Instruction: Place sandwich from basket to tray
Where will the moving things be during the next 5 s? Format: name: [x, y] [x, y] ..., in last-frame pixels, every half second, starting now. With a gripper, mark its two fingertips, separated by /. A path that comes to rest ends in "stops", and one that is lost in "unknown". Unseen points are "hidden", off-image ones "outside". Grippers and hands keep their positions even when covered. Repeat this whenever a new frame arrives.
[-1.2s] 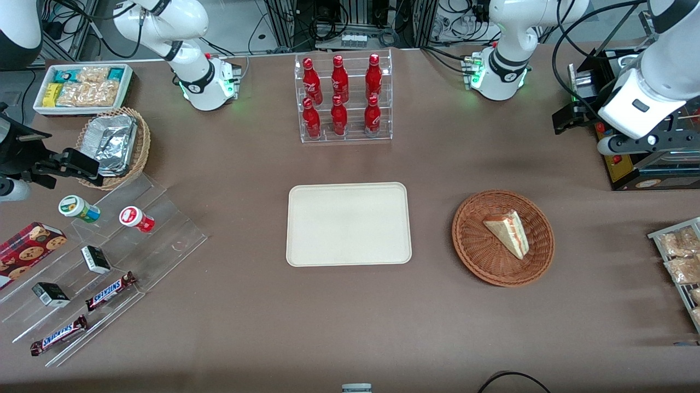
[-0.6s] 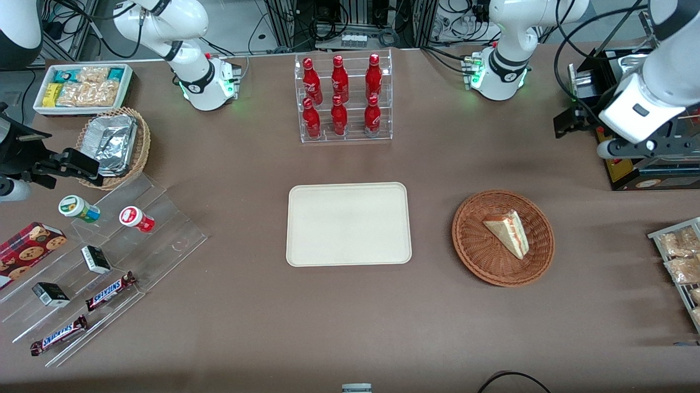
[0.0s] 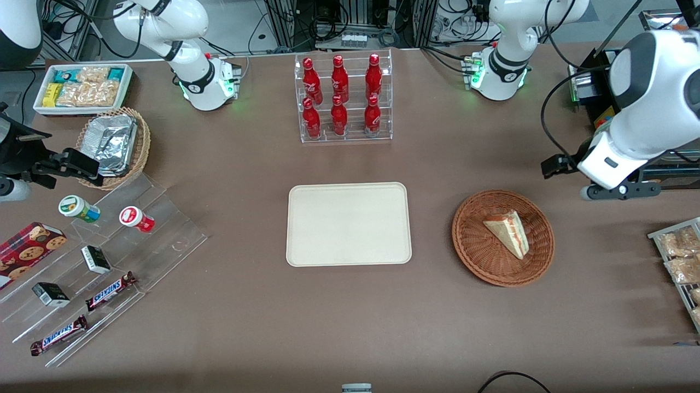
triangular sandwich: [507, 234] [507, 234] [507, 234] [507, 234] [507, 234] [507, 234] [501, 229] [473, 223] [424, 217] [389, 215] [378, 218]
gripper: [546, 176]/[585, 173] [533, 199]/[565, 188] [513, 216]/[541, 201] [503, 226]/[529, 212] [501, 233]/[520, 219] [501, 229]/[507, 224] [511, 222]/[516, 219] [471, 211]/[477, 210] [421, 198]/[426, 198] [387, 201]/[392, 201] [379, 205]/[384, 206]

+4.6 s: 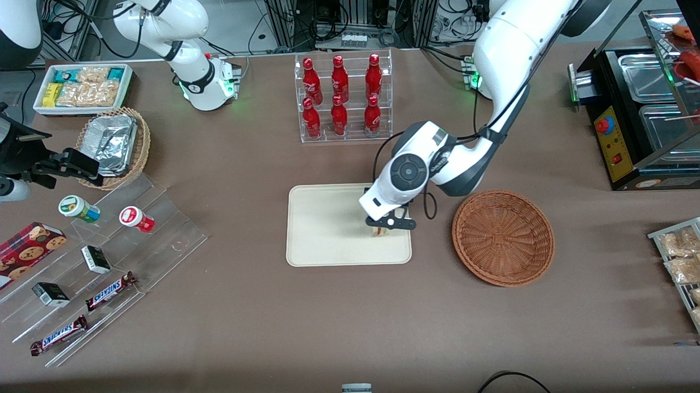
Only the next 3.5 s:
gripper: [382, 200]/[386, 201] [377, 207]/[382, 207] [372, 212]/[382, 213] [363, 212]/[391, 214] [365, 213]/[395, 214] [400, 216]/[435, 214] [463, 211]/[502, 206] [531, 190]/[574, 186]

